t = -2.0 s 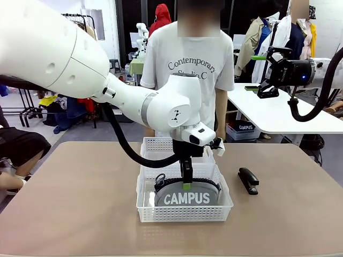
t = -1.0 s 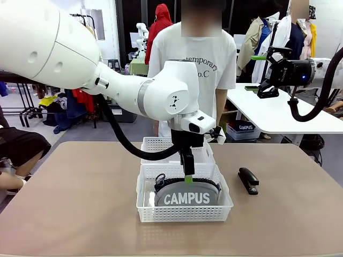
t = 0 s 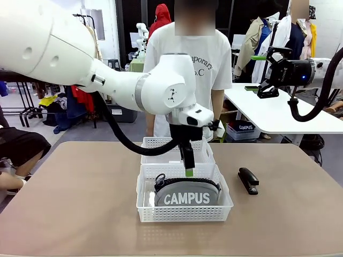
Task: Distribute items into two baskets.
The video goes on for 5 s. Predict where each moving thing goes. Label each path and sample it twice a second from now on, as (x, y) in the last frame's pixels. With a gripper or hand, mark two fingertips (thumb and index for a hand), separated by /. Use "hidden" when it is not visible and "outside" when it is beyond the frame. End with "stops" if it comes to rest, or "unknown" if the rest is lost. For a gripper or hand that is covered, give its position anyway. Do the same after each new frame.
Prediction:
hand on the right: (211, 146)/(213, 152) (210, 146)/(212, 152) (208, 146)/(211, 152) (207, 146)/(210, 152) (208, 146)/(211, 152) (212, 147)/(215, 153) (214, 147)/(216, 154) (214, 147)/(216, 154) (218, 141)/(221, 146) (223, 135)/(225, 139) (228, 132)/(231, 141)
robot's left gripper: (190, 174)/(186, 158) (185, 146)/(177, 135) (170, 131)/(160, 128) (168, 125)/(154, 125) (168, 126)/(154, 126) (145, 94)/(130, 107) (125, 61)/(117, 85) (115, 57)/(114, 85) (124, 56)/(126, 85) stops

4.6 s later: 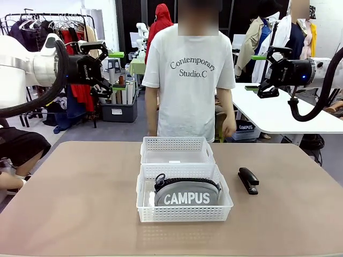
hand on the left: (155, 146)/(153, 153) (158, 146)/(155, 153) (160, 147)/(158, 153) (162, 147)/(159, 153) (160, 147)/(158, 153) (161, 147)/(158, 153) (162, 147)/(159, 153) (162, 147)/(160, 153) (162, 147)/(159, 153) stops
hand on the right: (223, 133)/(226, 138) (229, 131)/(232, 141) (234, 129)/(239, 145) (236, 128)/(242, 146) (236, 127)/(241, 144) (233, 127)/(238, 144) (232, 128)/(237, 146) (233, 128)/(238, 146) stops
robot's right gripper: (246, 87)/(252, 59) (246, 87)/(252, 59) (246, 87)/(252, 59) (246, 87)/(252, 59) (246, 87)/(252, 59) (244, 97)/(241, 73) (254, 120)/(236, 107) (273, 128)/(251, 124) (275, 129)/(253, 126) (272, 146)/(250, 147) (270, 167)/(248, 168)

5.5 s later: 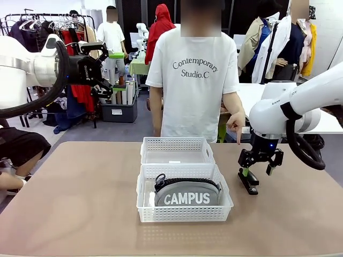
black stapler: (249, 181) (249, 181) (249, 180) (249, 178) (246, 162) (241, 135) (238, 107) (238, 88) (237, 84) stops
hand on the right: (234, 128)/(238, 145) (233, 130)/(237, 148) (229, 127)/(235, 142) (224, 120)/(231, 130) (219, 136)/(222, 142) (216, 146)/(218, 153) (215, 147)/(217, 153) (215, 147)/(217, 153) (215, 144)/(218, 149) (209, 127)/(212, 134) (197, 111)/(197, 124)
robot's right gripper: (267, 175)/(245, 175) (264, 178)/(242, 178) (257, 181)/(245, 182) (255, 180)/(247, 180) (254, 165)/(246, 165) (247, 136)/(239, 136) (247, 105)/(239, 104) (246, 83)/(238, 82) stops

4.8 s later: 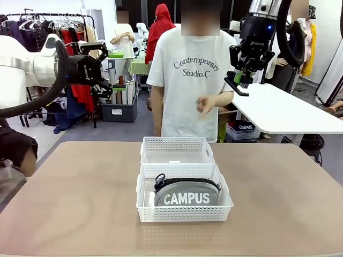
black stapler: (237, 84) (237, 84) (237, 84) (236, 85) (234, 87) (224, 99) (212, 109) (199, 118) (197, 122) (195, 127) (193, 136)
hand on the right: (199, 107)/(200, 118) (193, 116)/(191, 134) (196, 114)/(195, 131) (196, 113)/(194, 129) (194, 112)/(191, 128) stops
robot's right gripper: (246, 83)/(238, 82) (246, 83)/(238, 82) (246, 83)/(238, 82) (246, 83)/(238, 82) (245, 84)/(236, 83) (234, 95)/(227, 96) (220, 106)/(217, 108) (206, 114)/(204, 118) (201, 118)/(199, 122) (201, 119)/(200, 123) (199, 133)/(199, 137)

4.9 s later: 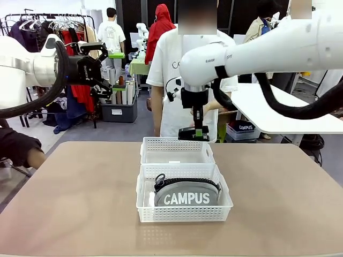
black stapler: (193, 134) (189, 142) (184, 152) (182, 157) stops
hand on the left: (160, 146)/(157, 152) (160, 146)/(157, 152) (161, 146)/(158, 152) (162, 146)/(159, 152) (162, 146)/(159, 152) (161, 146)/(158, 152) (160, 146)/(157, 153) (156, 146)/(153, 152) (151, 145)/(149, 152) (147, 145)/(144, 152) (144, 146)/(141, 153)
hand on the right: (194, 112)/(191, 127) (194, 112)/(191, 128) (198, 112)/(195, 128) (201, 113)/(197, 130) (206, 118)/(204, 131) (221, 143)/(225, 149) (217, 147)/(219, 153) (213, 146)/(215, 153) (210, 146)/(212, 153) (206, 146)/(208, 153) (204, 146)/(206, 153)
robot's right gripper: (199, 131)/(199, 135) (195, 138)/(195, 142) (188, 148)/(188, 152) (187, 153)/(187, 157) (187, 154)/(187, 159) (185, 147)/(186, 158) (183, 142)/(184, 154) (183, 143)/(183, 154) (180, 135)/(179, 146) (183, 122)/(176, 130) (198, 110)/(184, 112)

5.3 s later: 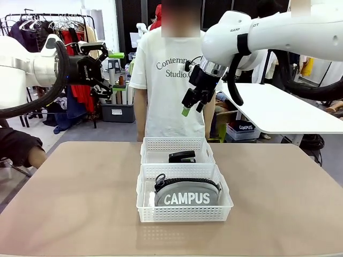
robot's right gripper: (199, 111)/(185, 113) (197, 112)/(183, 114) (201, 90)/(186, 78) (233, 67)/(221, 44) (261, 73)/(259, 46) (261, 88)/(263, 60) (265, 83)/(269, 56) stops

